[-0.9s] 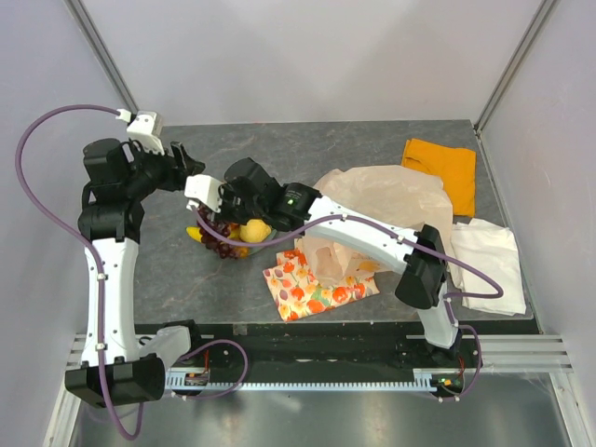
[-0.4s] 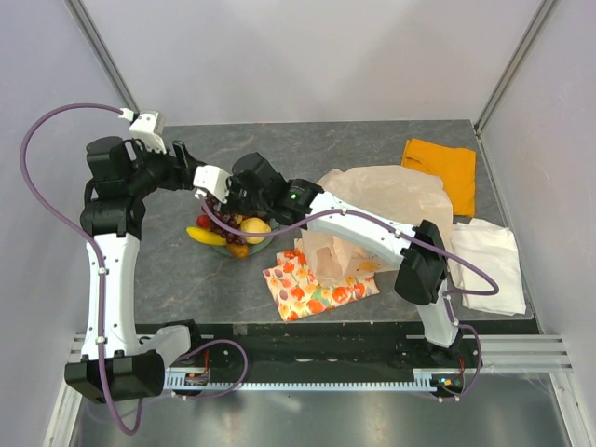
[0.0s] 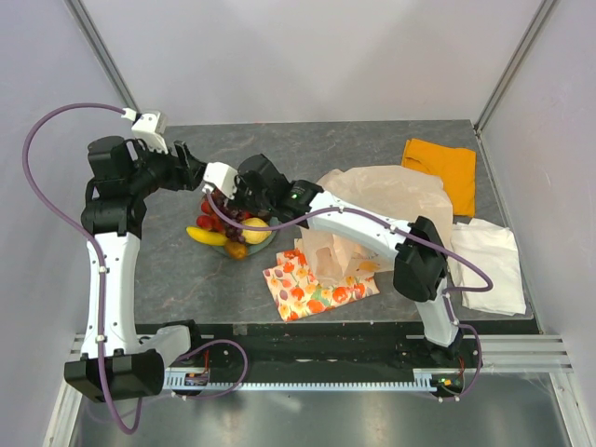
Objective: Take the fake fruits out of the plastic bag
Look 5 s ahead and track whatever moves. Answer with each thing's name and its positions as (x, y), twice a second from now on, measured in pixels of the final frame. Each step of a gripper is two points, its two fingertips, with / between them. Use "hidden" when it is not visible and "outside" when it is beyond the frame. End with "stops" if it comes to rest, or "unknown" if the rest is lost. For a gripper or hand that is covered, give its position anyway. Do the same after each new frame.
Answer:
bunch of dark purple grapes: (231, 219) (241, 223) (244, 223) stops
brown kiwi fruit: (237, 249) (228, 273) (225, 277) (224, 277) (224, 277) (224, 277) (224, 277) hidden hidden hidden hidden
robot's left gripper: (187, 161)/(209, 165) (192, 161)/(213, 165) (193, 160)/(214, 163) (194, 160)/(214, 163) (194, 160)/(215, 163) (180, 144)/(202, 147) (174, 144)/(197, 146) (173, 143)/(197, 145) (173, 134)/(195, 135) (174, 125)/(195, 126) (172, 128)/(193, 128)
robot's right gripper: (238, 196)/(238, 196) (246, 208)/(250, 196) (248, 208)/(259, 181) (264, 202)/(277, 175) (273, 211)/(285, 183) (248, 268)/(242, 234) (236, 294)/(231, 263) (230, 294)/(227, 266) (226, 263)/(226, 246) (243, 188)/(248, 171) (240, 205)/(246, 186)

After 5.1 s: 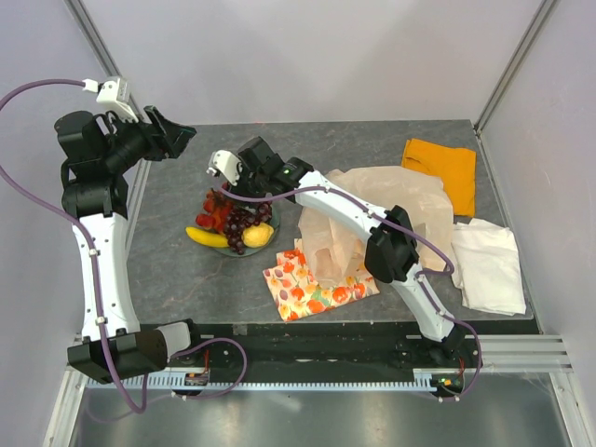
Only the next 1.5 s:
robot's left gripper: (172, 128)/(193, 128) (171, 129)/(192, 129) (172, 135)/(198, 134) (155, 158)/(184, 150)
robot's right gripper: (240, 206)/(246, 185) (237, 209)/(247, 182) (276, 155)/(300, 128) (379, 141)/(412, 129)

